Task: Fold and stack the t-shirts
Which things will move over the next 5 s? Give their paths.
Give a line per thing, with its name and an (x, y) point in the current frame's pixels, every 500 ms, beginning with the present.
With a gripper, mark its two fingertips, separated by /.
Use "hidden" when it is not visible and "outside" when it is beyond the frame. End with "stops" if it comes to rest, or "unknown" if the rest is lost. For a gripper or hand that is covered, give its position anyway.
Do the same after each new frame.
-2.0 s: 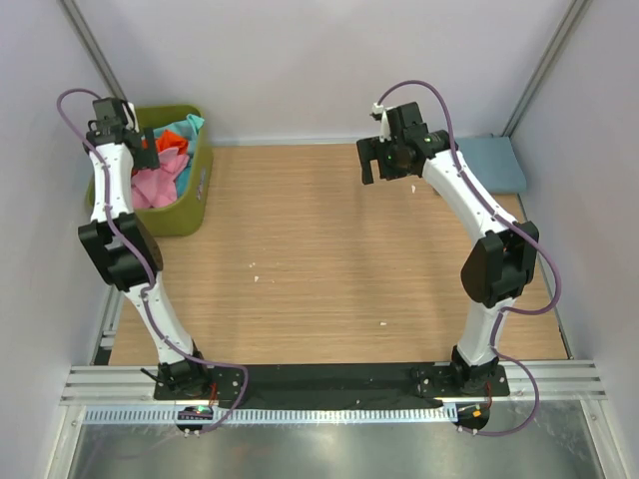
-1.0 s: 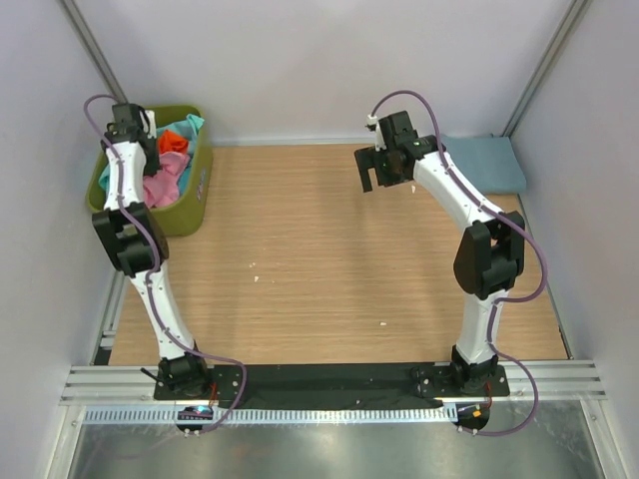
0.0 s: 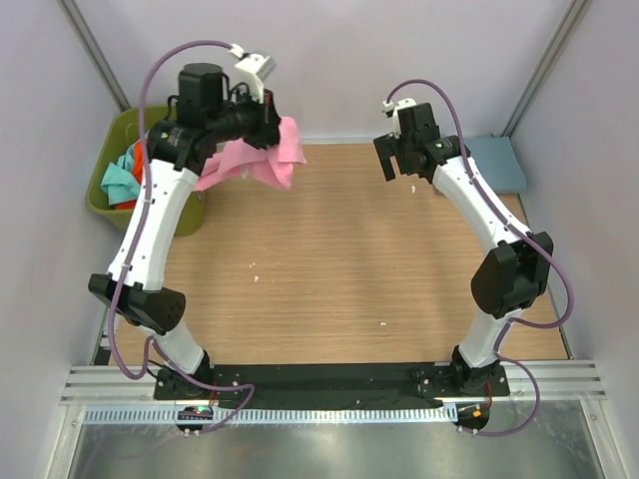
pink t-shirt: (248, 163) (281, 187) (272, 228) (272, 228) (272, 228) (272, 228) (279, 223) (294, 214) (310, 208) (338, 210) (373, 226)
robot's left gripper: (292, 131)/(292, 131) (368, 176)/(371, 179) (350, 164)/(370, 180) (262, 204)/(285, 216) (266, 224)/(284, 231) (278, 236)/(281, 237) (338, 192)/(339, 192) (378, 221)/(378, 221) (413, 202)/(413, 203) (452, 202)/(452, 202) (306, 136)/(306, 136)
robot's right gripper: (393, 170)/(427, 158) (434, 165)/(471, 159) (419, 184)/(451, 175) (380, 185)/(405, 172) (381, 186)/(407, 173) (384, 186)/(411, 172) (411, 177)/(441, 167) (431, 175)/(464, 168) (441, 178)/(475, 172) (445, 180)/(480, 174) (444, 184)/(479, 178)

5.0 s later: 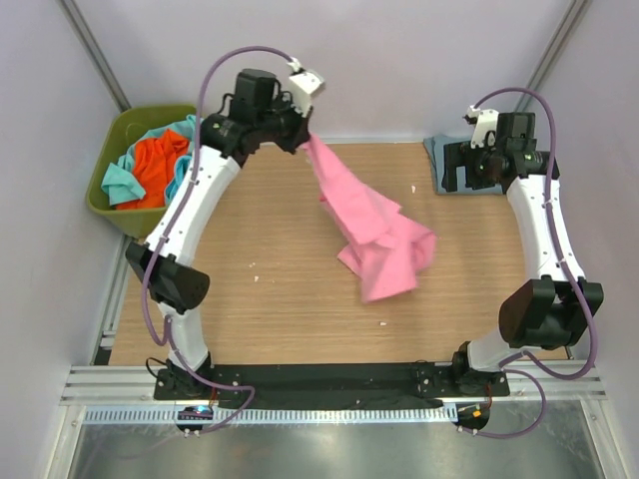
pink t-shirt: (375, 227) (306, 200) (348, 233) (348, 234) (348, 234) (349, 234) (373, 236) (404, 237) (416, 237) stops
robot's left gripper: (312, 137)/(312, 137) (358, 161)/(358, 162) (375, 180)/(397, 207) (236, 185)/(264, 189) (226, 210)/(254, 215) (223, 209)/(252, 215) (230, 205)/(257, 210) (256, 202)/(281, 208) (254, 204)/(279, 212) (241, 203)/(269, 213) (239, 205)/(267, 215)
robot's right gripper: (444, 184)/(479, 178) (443, 184)/(477, 179) (446, 187)/(481, 183) (362, 190)/(382, 176) (337, 205)/(351, 190) (343, 210)/(343, 210) (396, 191)/(396, 190) (425, 230)/(440, 221) (390, 220)/(398, 207) (399, 271)/(401, 255) (394, 265)/(396, 250)

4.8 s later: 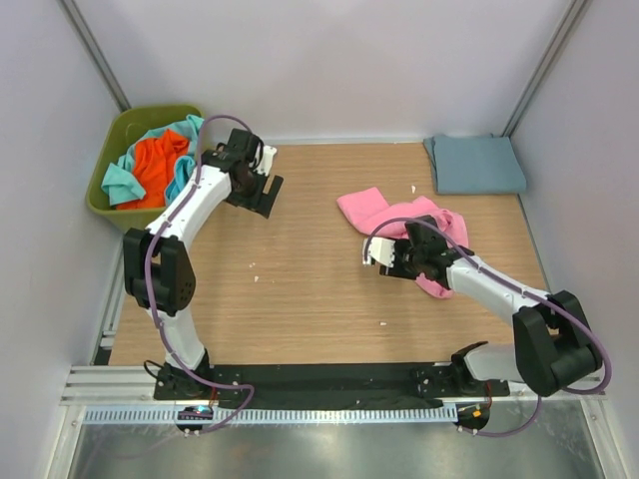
pink t-shirt: (416, 237) (416, 237) (416, 237) (416, 237) (416, 236) (415, 235) (416, 236) (418, 237) (407, 227) (386, 216) (368, 225)
robot's left gripper: (240, 205)/(268, 216) (238, 205)/(266, 215) (239, 205)/(267, 215) (238, 205)/(266, 216) (244, 204)/(271, 214) (287, 191)/(308, 200) (328, 212)/(345, 217) (352, 218)/(353, 218) (337, 188)/(338, 188) (316, 160)/(317, 160) (269, 192)/(270, 192)
robot's right gripper: (396, 268)/(398, 253) (394, 269)/(395, 256) (394, 277)/(395, 263) (390, 267)/(390, 262) (390, 217)/(390, 217) (412, 172)/(412, 172) (428, 159)/(428, 159) (428, 164)/(428, 164) (431, 156)/(431, 156) (447, 125)/(447, 125) (491, 114)/(491, 114)

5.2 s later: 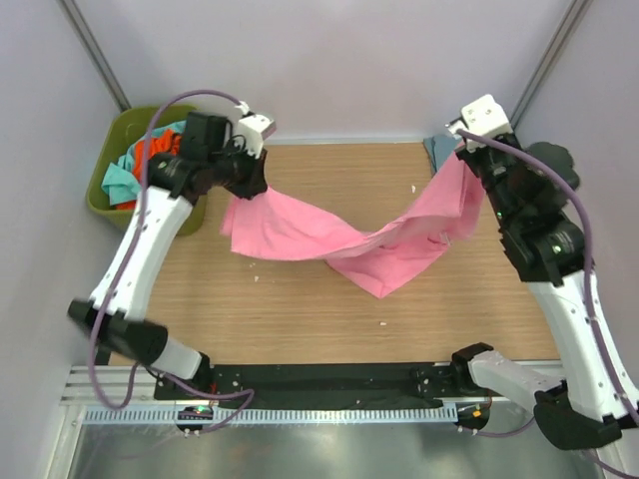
pink t-shirt: (363, 231) (369, 241) (369, 242) (369, 242) (369, 242) (370, 240) (375, 229) (366, 220) (349, 201) (407, 226) (388, 267)
robot's left gripper: (266, 187)/(267, 188) (255, 203)/(267, 209) (245, 248)/(257, 266) (258, 277)/(266, 292) (255, 292)/(261, 305) (257, 293)/(263, 305) (257, 276)/(257, 276) (236, 189)/(236, 189) (194, 137)/(195, 137) (151, 130)/(152, 130) (208, 174)/(209, 175)
robot's right gripper: (476, 121)/(476, 121) (431, 154)/(431, 154) (429, 150)/(429, 150) (426, 151)/(426, 151) (426, 150)/(426, 150) (426, 150)/(426, 150) (432, 147)/(432, 147) (485, 102)/(485, 102) (546, 106)/(546, 106) outside (559, 84)/(559, 84)

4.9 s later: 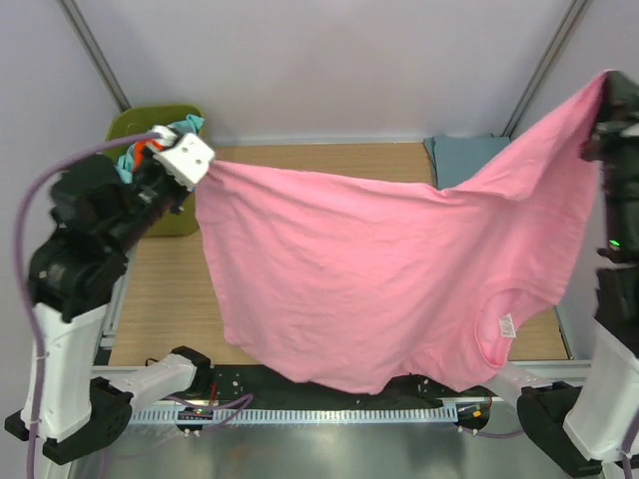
pink t-shirt: (392, 264) (346, 287) (339, 260) (337, 247) (336, 244) (336, 244) (336, 246) (336, 251) (336, 260) (336, 267) (336, 267)
robot's left gripper: (196, 155)/(196, 155) (228, 207)/(228, 207) (244, 172)/(244, 172) (222, 170)/(223, 170) (223, 165)/(223, 165) (227, 166)/(227, 166) (226, 182)/(226, 182) (222, 190)/(222, 190) (218, 200)/(218, 200) (218, 214)/(219, 215) (219, 215)/(219, 216)
robot's right gripper: (607, 66)/(607, 66) (441, 164)/(441, 164) (408, 134)/(408, 134) (407, 125)/(407, 125) (406, 129)/(406, 129) (417, 114)/(417, 114) (421, 142)/(421, 142) (427, 151)/(427, 151) (432, 166)/(432, 166) (431, 186)/(431, 186) (431, 190)/(431, 190)

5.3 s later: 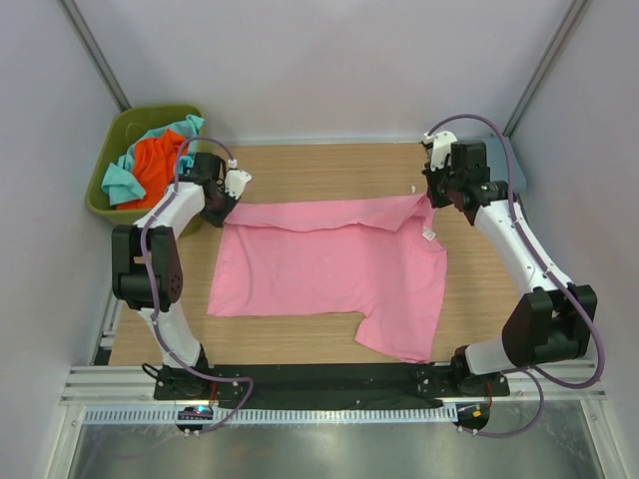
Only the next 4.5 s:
robot's left gripper: (220, 225)/(220, 225) (221, 234)/(221, 234) (214, 233)/(228, 240) (244, 206)/(253, 210) (248, 232)/(254, 235) stops
robot's right gripper: (430, 194)/(430, 194) (428, 204)/(428, 204) (427, 204)/(427, 204) (425, 207)/(425, 207) (424, 207)/(424, 207) (429, 201)/(429, 201) (429, 193)/(429, 193) (422, 185)/(441, 181) (398, 229)/(409, 230) (389, 228)/(399, 229)

